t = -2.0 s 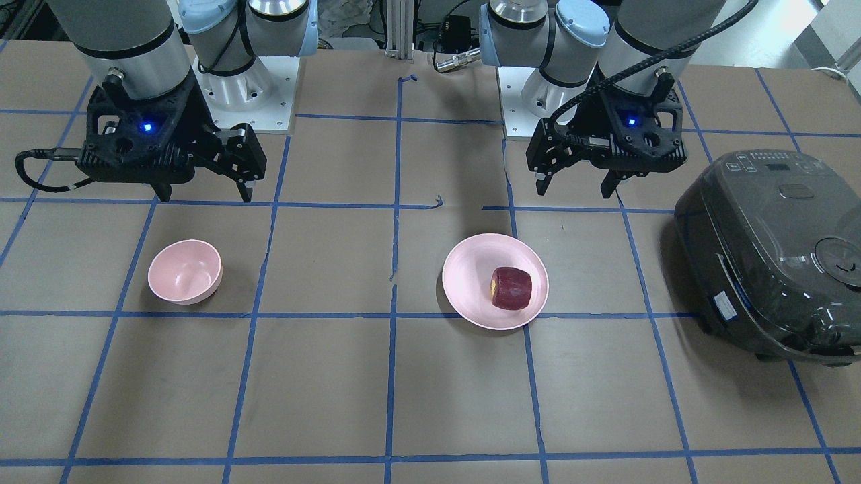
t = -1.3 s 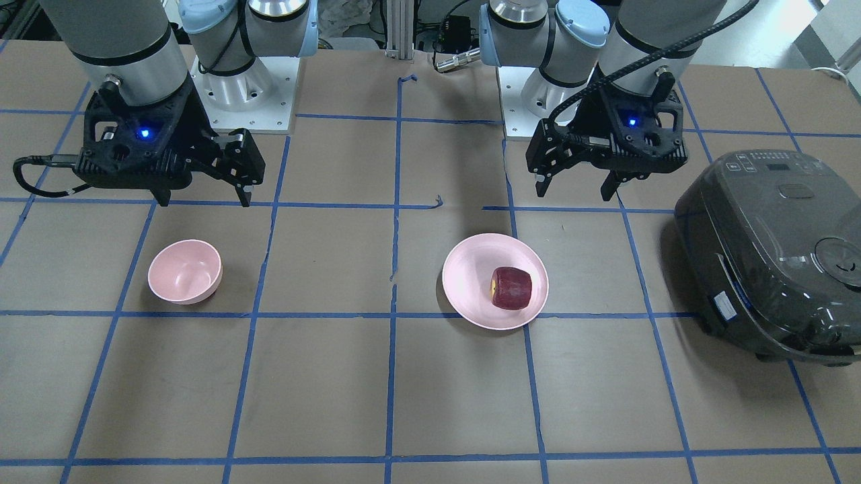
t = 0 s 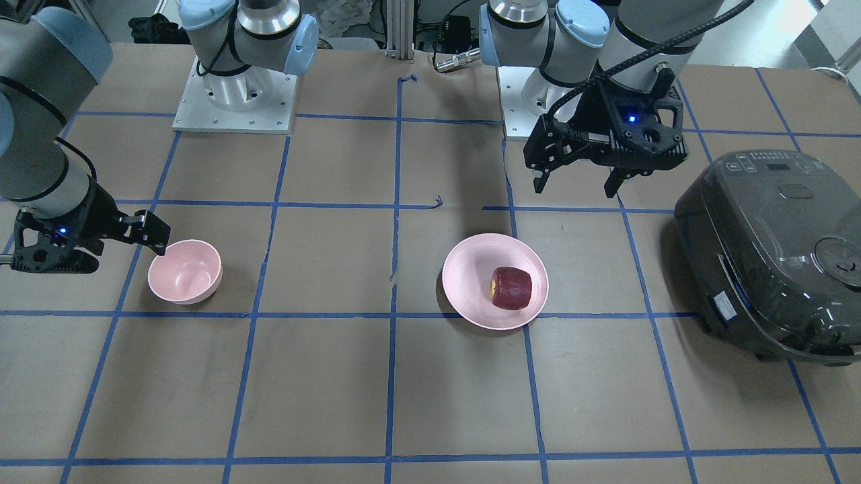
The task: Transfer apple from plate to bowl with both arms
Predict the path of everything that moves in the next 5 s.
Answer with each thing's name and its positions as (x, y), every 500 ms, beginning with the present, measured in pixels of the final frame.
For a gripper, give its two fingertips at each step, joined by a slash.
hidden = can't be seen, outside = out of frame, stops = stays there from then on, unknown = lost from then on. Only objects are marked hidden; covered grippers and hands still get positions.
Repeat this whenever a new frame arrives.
pink bowl: (184, 272) (184, 272) (189, 272) (211, 273) (253, 267) (295, 261) (326, 257) stops
dark red apple: (510, 288) (510, 288) (510, 288) (510, 288) (510, 288) (510, 288) (509, 288) (508, 291) (506, 293) (434, 271) (371, 259)
robot's left gripper: (605, 193)/(540, 190) (608, 191)/(543, 188) (602, 202)/(539, 200) (571, 243)/(516, 242) (539, 272)/(490, 271) (535, 279)/(488, 278) (536, 283)/(491, 282) (532, 287)/(498, 287) (525, 285)/(488, 286) (456, 264)/(418, 265) (392, 250)/(355, 250)
robot's right gripper: (162, 250)/(104, 250) (175, 263)/(131, 263) (167, 266)/(160, 266) (189, 280)/(186, 280) (274, 269)/(272, 269) (300, 258)/(291, 257) (294, 270)/(248, 267) (267, 227)/(200, 223) (253, 199)/(178, 195) (254, 197)/(179, 193) (253, 192)/(177, 188)

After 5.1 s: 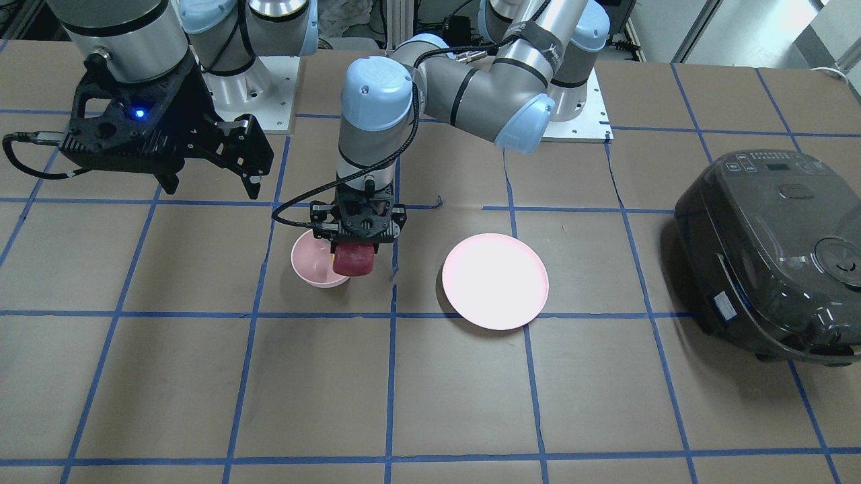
dark red apple: (354, 257) (343, 255) (331, 253) (324, 255) (324, 258) (329, 260) stops
robot's left gripper: (376, 250)/(339, 250) (351, 248)/(315, 247) (347, 246)/(312, 245) (347, 246)/(310, 246) (361, 240)/(310, 237) (444, 252)/(391, 248) (570, 226)/(512, 226) (624, 189)/(561, 191) (633, 182)/(568, 184) stops

